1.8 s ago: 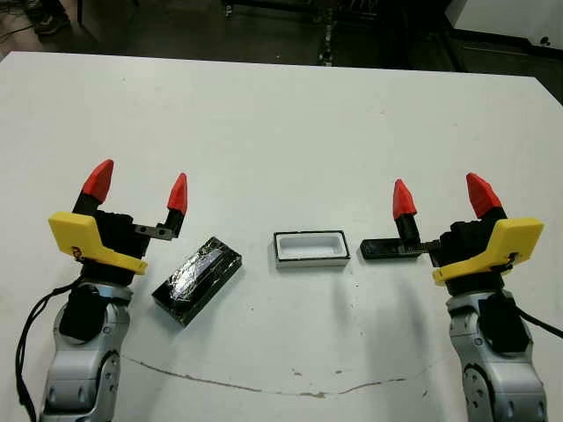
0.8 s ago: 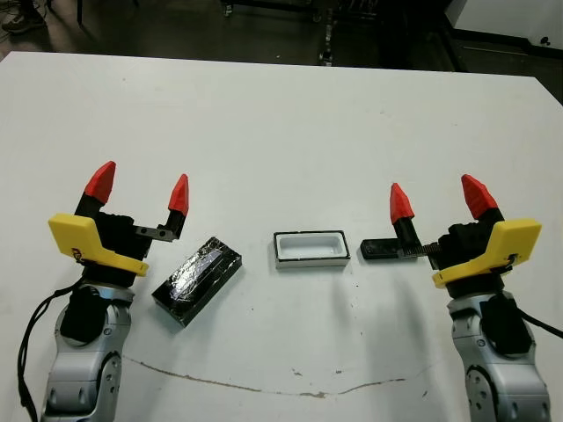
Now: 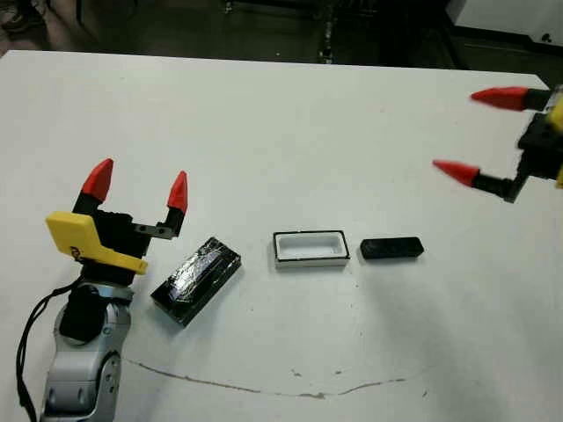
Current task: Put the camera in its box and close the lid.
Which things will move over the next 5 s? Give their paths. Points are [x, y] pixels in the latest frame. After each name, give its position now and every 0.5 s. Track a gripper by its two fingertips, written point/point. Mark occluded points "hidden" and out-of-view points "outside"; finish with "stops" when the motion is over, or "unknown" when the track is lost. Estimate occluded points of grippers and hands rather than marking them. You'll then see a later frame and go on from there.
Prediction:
small black camera: [391, 248] [391, 248] [391, 248] [391, 248] [391, 248] [393, 250] [392, 240] [365, 208] [325, 208] [317, 217] [319, 219]
right gripper: [433, 162]/[471, 97] [423, 216]/[425, 156] [412, 256]/[391, 201] [403, 270]/[381, 220] [398, 266]/[381, 229] [396, 261]/[386, 238] [394, 252]/[387, 231] [363, 222]/[362, 199] [320, 222]/[325, 199] [311, 231]/[317, 209] [314, 231]/[318, 210]

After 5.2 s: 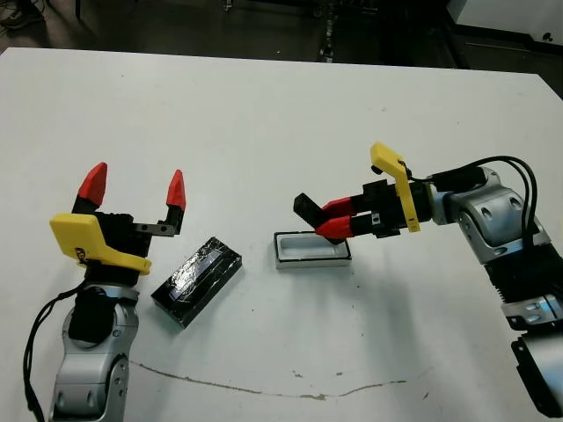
small black camera: [319, 219] [316, 228] [311, 231] [316, 231] [319, 230] [320, 234] [320, 236] [320, 239] [319, 242] [315, 245] [312, 246]
right gripper: [315, 231]/[318, 210] [312, 240]/[314, 219] [308, 244]/[309, 223] [312, 245]/[312, 223] [316, 244]/[316, 222] [318, 247]/[316, 225] [319, 249]/[316, 227] [320, 252]/[316, 230] [322, 255]/[317, 230] [326, 257]/[321, 227] [333, 246]/[330, 209]

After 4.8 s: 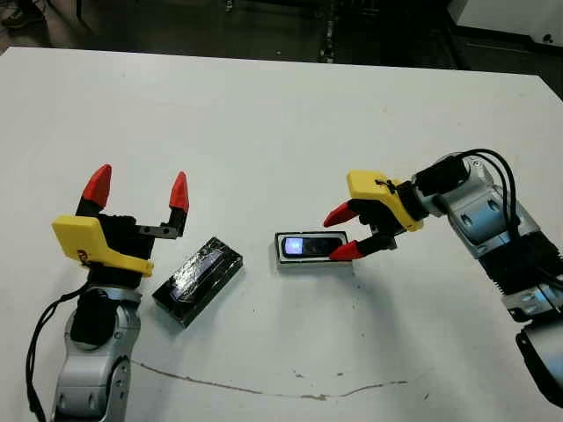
left gripper: [109, 164]/[183, 171] [109, 164]/[183, 171] [109, 164]/[183, 171] [140, 167]/[203, 196] [169, 179]/[221, 223] [184, 222]/[232, 256] [185, 236]/[233, 263] [185, 241]/[230, 273] [189, 251]/[230, 285] [188, 256]/[228, 288] [189, 258]/[223, 288]
right gripper: [329, 258]/[324, 225] [339, 229]/[340, 184] [348, 200]/[357, 143] [380, 197]/[398, 169] [409, 194]/[430, 189] [422, 191]/[427, 189] [422, 193]/[428, 192] [420, 196]/[425, 194] stops

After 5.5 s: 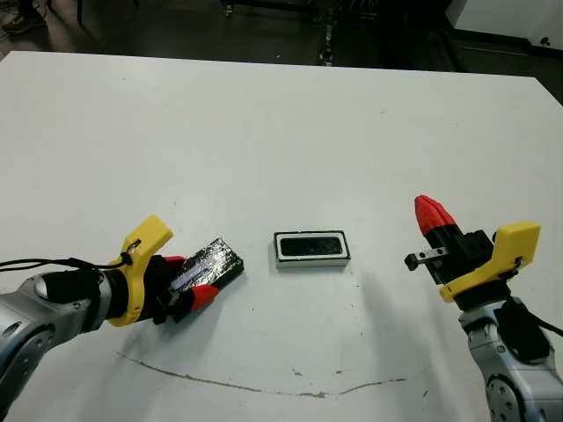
glossy black box lid: [199, 280] [205, 236] [232, 183] [267, 204] [275, 222] [277, 232] [285, 238] [289, 241] [302, 243] [315, 244] [320, 244]
left gripper: [189, 261]/[219, 289] [194, 220]/[226, 247] [220, 167]/[248, 197] [261, 185]/[276, 224] [271, 203]/[282, 243] [276, 214]/[286, 252] [283, 221]/[294, 259] [287, 224]/[297, 262] [298, 225]/[309, 263] [310, 226]/[321, 264] [315, 225]/[329, 262]

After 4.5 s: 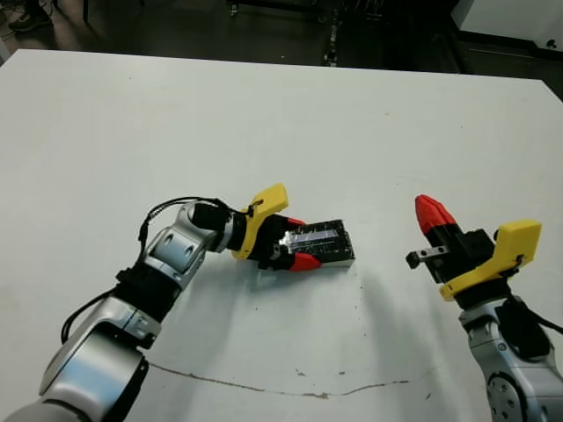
left gripper: [310, 226]/[321, 264] [315, 225]/[329, 262] [322, 228]/[334, 266] [325, 223]/[336, 270] [320, 218]/[332, 270] [284, 206]/[302, 255] [229, 186]/[256, 230] [205, 160]/[241, 196] [279, 180]/[301, 200] [328, 209]/[335, 217] [308, 203]/[314, 210]

